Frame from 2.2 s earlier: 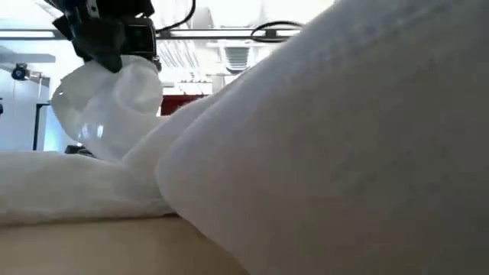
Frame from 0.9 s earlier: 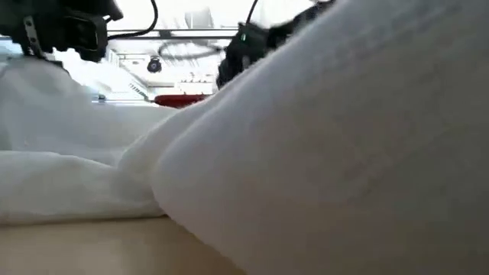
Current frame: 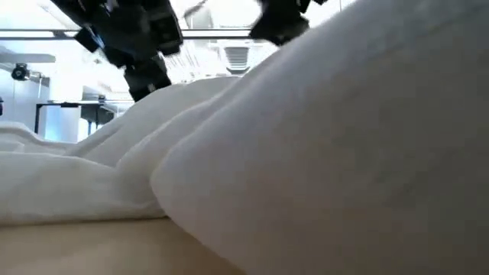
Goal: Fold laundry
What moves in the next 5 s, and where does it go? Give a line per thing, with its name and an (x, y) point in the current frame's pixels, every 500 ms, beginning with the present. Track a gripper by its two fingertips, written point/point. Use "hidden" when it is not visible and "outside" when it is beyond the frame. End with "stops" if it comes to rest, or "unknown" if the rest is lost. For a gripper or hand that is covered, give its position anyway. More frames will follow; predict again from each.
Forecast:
left gripper: (128, 69)/(148, 105) (131, 78)/(145, 109) (131, 75)/(148, 109) (130, 69)/(152, 108) (129, 62)/(149, 95) (91, 87)/(114, 113) (61, 107)/(88, 132) (54, 112)/(82, 134) (47, 117)/(75, 137) (44, 118)/(73, 138) (50, 121)/(75, 140)
right gripper: (264, 58)/(281, 53) (236, 88)/(250, 92) (232, 97)/(243, 100) (238, 93)/(252, 95) (240, 56)/(263, 64) (192, 49)/(221, 49) (149, 71)/(180, 65) (130, 90)/(164, 87) (111, 109)/(148, 108) (111, 125)/(156, 125) (104, 126)/(147, 126)

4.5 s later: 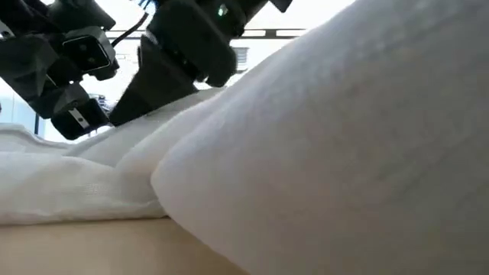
white cloth: (304, 159) (304, 159) (304, 160) (304, 159) (304, 159) (304, 159) (304, 160) (303, 158) (290, 152) (292, 148) (316, 155)
left gripper: (44, 118)/(73, 138) (50, 121)/(75, 140) (50, 128)/(76, 147) (53, 129)/(78, 147) (57, 130)/(80, 146) (62, 131)/(82, 145) (68, 133)/(84, 144) (68, 133)/(82, 143) (71, 79)/(90, 93) (91, 0)/(111, 26) (93, 13)/(114, 40)
right gripper: (111, 125)/(156, 125) (104, 126)/(147, 126) (101, 149)/(138, 139) (98, 141)/(130, 138) (99, 136)/(126, 136) (107, 137)/(128, 135) (115, 138)/(130, 134) (111, 127)/(121, 123) (130, 74)/(138, 71) (213, 40)/(219, 38) (284, 46)/(289, 44)

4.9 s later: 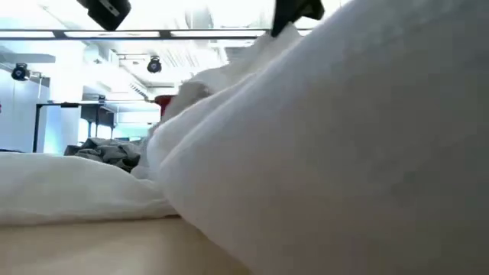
white cloth: (313, 154) (325, 161) (315, 170) (305, 179) (295, 188) (287, 197) stops
left gripper: (88, 0)/(111, 30) (115, 67)/(128, 82) (98, 107)/(107, 114) (82, 147)/(85, 146) (65, 187)/(63, 179) (47, 188)/(48, 179) (61, 183)/(39, 172) (118, 154)/(66, 151) (176, 110)/(119, 118) (154, 66)/(98, 79) (144, 59)/(93, 75)
right gripper: (274, 37)/(279, 34) (325, 84)/(329, 82) (333, 102)/(336, 100) (341, 120)/(344, 118) (349, 137)/(351, 136) (356, 154)/(359, 152) (352, 147)/(360, 141) (332, 121)/(347, 111) (281, 120)/(304, 108) (244, 151)/(257, 140) (244, 145)/(253, 137)

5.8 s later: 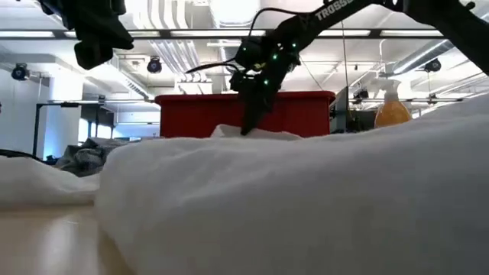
white cloth: (290, 196) (290, 198) (290, 198) (287, 199) (288, 194) (293, 182) (289, 180) (289, 180) (289, 180) (287, 182) (283, 186)
left gripper: (130, 48)/(85, 69) (115, 111)/(70, 108) (142, 157)/(89, 156) (103, 184)/(88, 177) (64, 186)/(54, 179) (75, 162)/(52, 159) (156, 101)/(105, 109) (231, 109)/(176, 118) (266, 110)/(209, 120) (272, 110)/(212, 118) (273, 115)/(210, 118)
right gripper: (244, 135)/(248, 132) (244, 152)/(251, 145) (235, 117)/(228, 108) (258, 122)/(256, 113) (302, 114)/(306, 105) (349, 121)/(349, 113) (394, 133)/(383, 126) (398, 158)/(387, 150) (381, 164)/(373, 156) (361, 160)/(355, 153) (355, 161)/(351, 155)

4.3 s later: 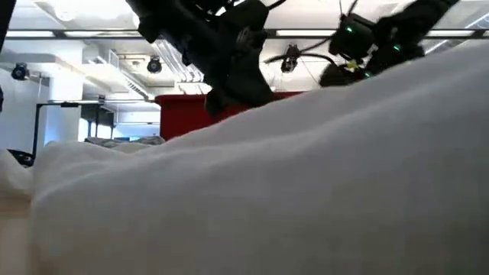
white cloth: (289, 180) (285, 184) (281, 187) (281, 187) (281, 187) (281, 187) (281, 187) (281, 187) (281, 187) (281, 188) (276, 194)
left gripper: (271, 108)/(213, 118) (273, 113)/(211, 118) (267, 121)/(206, 122) (238, 141)/(191, 138) (226, 150)/(185, 143) (214, 155)/(175, 147) (212, 148)/(176, 135) (213, 146)/(178, 131) (198, 163)/(163, 152) (184, 174)/(167, 168) (179, 176)/(171, 171)
right gripper: (363, 160)/(357, 153) (357, 161)/(353, 154) (349, 159)/(347, 153) (331, 146)/(326, 137) (292, 129)/(290, 120) (269, 142)/(267, 132) (282, 147)/(280, 137) (288, 148)/(287, 139) (293, 159)/(291, 150) (295, 166)/(294, 161) (297, 156)/(297, 153)

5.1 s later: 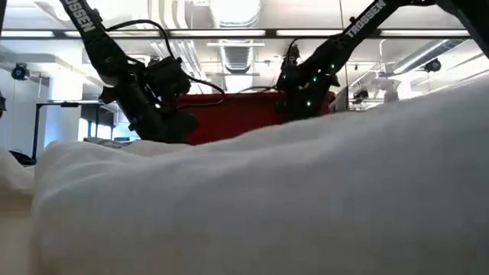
white cloth: (274, 195) (272, 198) (272, 198) (272, 198) (272, 199) (272, 201) (267, 202) stops
left gripper: (179, 176)/(171, 171) (179, 176)/(171, 171) (163, 175)/(155, 171) (148, 175)/(140, 171) (136, 175)/(127, 170) (139, 177)/(127, 171) (147, 160)/(105, 148) (163, 121)/(107, 110) (182, 108)/(123, 104) (206, 149)/(137, 143) (198, 175)/(146, 167)
right gripper: (297, 154)/(298, 150) (300, 148)/(300, 145) (303, 145)/(304, 142) (306, 142)/(307, 139) (307, 138)/(310, 135) (305, 134)/(311, 129) (320, 109)/(335, 101) (352, 88)/(361, 78) (381, 99)/(370, 84) (385, 144)/(368, 129) (393, 170)/(378, 158)

